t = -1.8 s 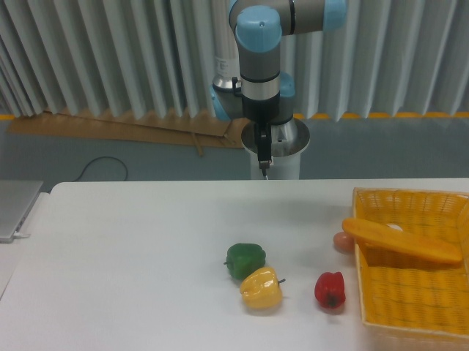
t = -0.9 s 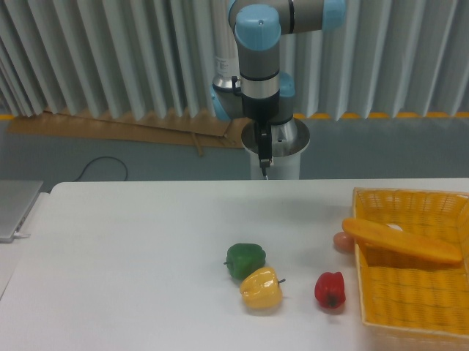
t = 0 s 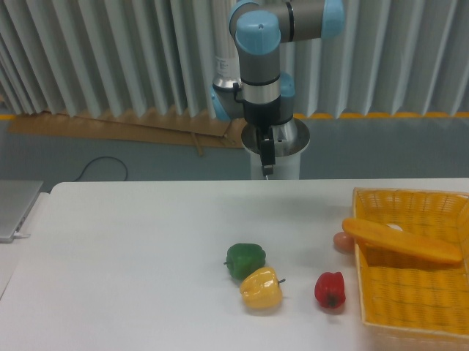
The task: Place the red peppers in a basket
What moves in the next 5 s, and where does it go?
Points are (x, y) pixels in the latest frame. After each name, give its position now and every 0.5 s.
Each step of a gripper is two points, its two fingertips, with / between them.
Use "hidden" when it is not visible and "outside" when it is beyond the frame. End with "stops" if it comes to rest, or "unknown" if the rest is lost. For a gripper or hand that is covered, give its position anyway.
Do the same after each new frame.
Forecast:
gripper: (267, 174)/(263, 150) (274, 175)/(268, 152) (287, 179)/(279, 155) (305, 201)/(293, 176) (327, 226)/(310, 200) (347, 227)/(315, 209) (335, 262)/(307, 240) (333, 278)/(304, 256) (337, 288)/(307, 266) (357, 288)/(325, 266) (362, 294)/(329, 272)

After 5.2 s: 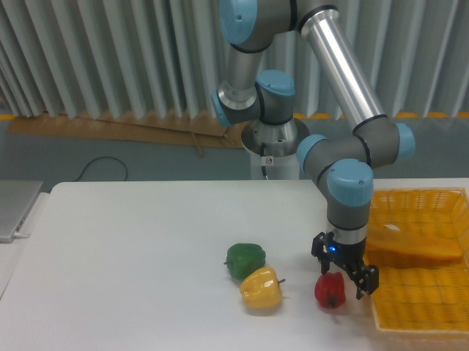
red bell pepper: (330, 290) (331, 292) (330, 297) (328, 302) stops
gripper: (360, 295)/(328, 273) (354, 297)/(322, 274) (352, 304)/(321, 281) (348, 303)/(326, 286) (347, 302)/(328, 287) (343, 299)/(333, 292) (355, 298)/(323, 276) (357, 303)/(324, 280) (339, 313)/(308, 289) (334, 314)/(304, 289) (336, 316)/(307, 291)

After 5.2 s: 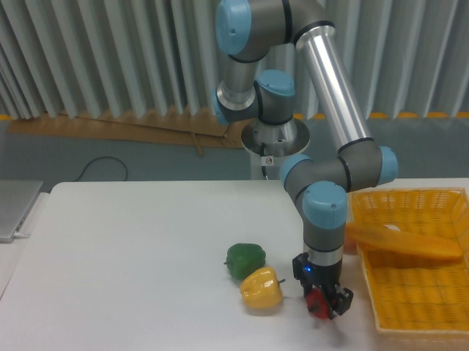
red bell pepper: (323, 301) (323, 298) (322, 290) (328, 259) (338, 224) (354, 219) (372, 213) (393, 205) (406, 203) (409, 205) (410, 213)
gripper: (332, 315)/(310, 296) (330, 313)/(312, 299) (329, 304)/(312, 290) (323, 270)/(307, 255) (338, 237)/(328, 220) (349, 229)/(341, 213) (362, 227)/(356, 210) (390, 215)/(385, 199) (402, 212)/(398, 196) (406, 216)/(400, 194) (407, 222)/(399, 193)

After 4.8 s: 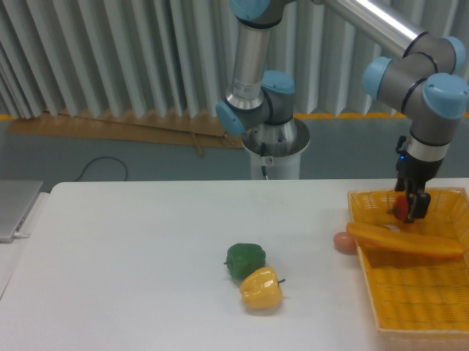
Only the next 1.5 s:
red bell pepper: (407, 209) (414, 221) stops
gripper: (407, 220)/(399, 191) (397, 230)/(387, 201) (360, 225)/(348, 197) (326, 204)/(314, 177)

